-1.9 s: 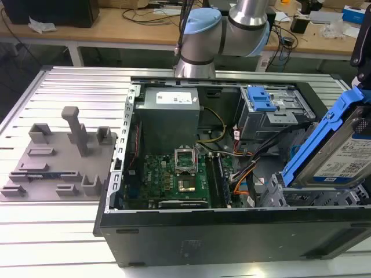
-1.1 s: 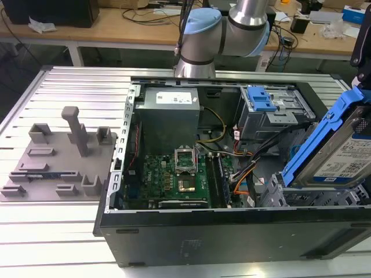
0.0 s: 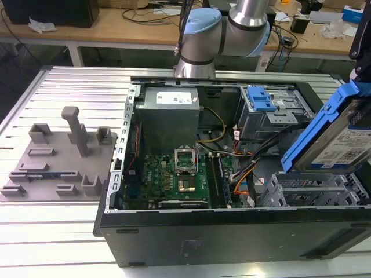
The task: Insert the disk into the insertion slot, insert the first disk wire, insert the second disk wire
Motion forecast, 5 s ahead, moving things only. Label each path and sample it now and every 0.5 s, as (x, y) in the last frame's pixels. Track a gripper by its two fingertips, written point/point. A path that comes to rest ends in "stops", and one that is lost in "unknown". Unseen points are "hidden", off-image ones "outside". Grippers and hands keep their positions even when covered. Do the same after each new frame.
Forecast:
hard drive in blue caddy: (347, 133) (351, 134) (354, 135) (354, 136) (354, 137) (352, 135) (349, 133) (347, 133) (344, 133) (341, 134) (338, 137)
gripper: (349, 103)/(361, 120) (354, 104)/(366, 121) (353, 104)/(365, 121) (353, 105)/(365, 122) (353, 106)/(365, 123) (352, 105)/(364, 121) (348, 101)/(360, 117) (346, 101)/(357, 117) (344, 103)/(355, 118) (341, 107)/(352, 122) (337, 109)/(348, 125)

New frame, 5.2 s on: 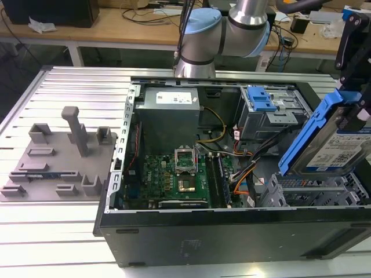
hard drive in blue caddy: (337, 138) (338, 138) (339, 138) (339, 139) (338, 140) (338, 141) (337, 144) (336, 145) (334, 148) (332, 152) (329, 155)
gripper: (337, 110)/(348, 126) (337, 110)/(348, 126) (339, 110)/(349, 126) (339, 111)/(350, 127) (339, 112)/(350, 128) (337, 114)/(348, 130) (336, 117)/(347, 132) (335, 119)/(345, 134) (334, 122)/(344, 137) (331, 126)/(341, 141) (328, 130)/(337, 145)

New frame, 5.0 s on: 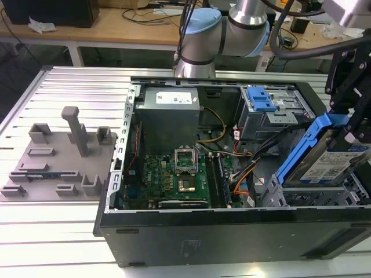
hard drive in blue caddy: (329, 155) (325, 161) (318, 170) (308, 182) (306, 186) (303, 191) stops
gripper: (328, 130)/(337, 145) (323, 138)/(332, 153) (320, 144)/(328, 159) (317, 143)/(329, 166) (317, 143)/(329, 166) (316, 143)/(329, 166) (316, 143)/(329, 166) (315, 141)/(328, 163) (309, 131)/(321, 150) (309, 133)/(323, 149) (303, 120)/(317, 134)

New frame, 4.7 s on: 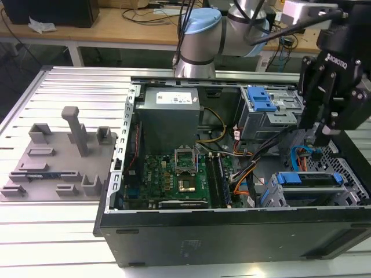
gripper: (306, 126)/(320, 142) (305, 117)/(318, 131) (320, 118)/(334, 131) (321, 120)/(334, 133) (324, 124)/(338, 135) (323, 120)/(337, 129) (322, 119)/(336, 127) (320, 123)/(333, 131) (317, 126)/(329, 134) (313, 124)/(325, 131) (312, 127)/(323, 134)

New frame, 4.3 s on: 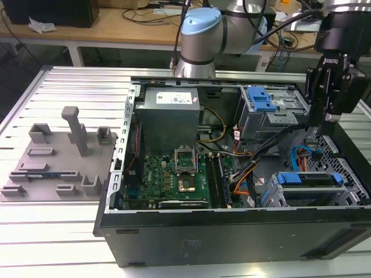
gripper: (315, 125)/(326, 133) (313, 126)/(324, 133) (311, 131)/(322, 139) (311, 134)/(322, 141) (311, 134)/(322, 142) (311, 136)/(322, 143) stops

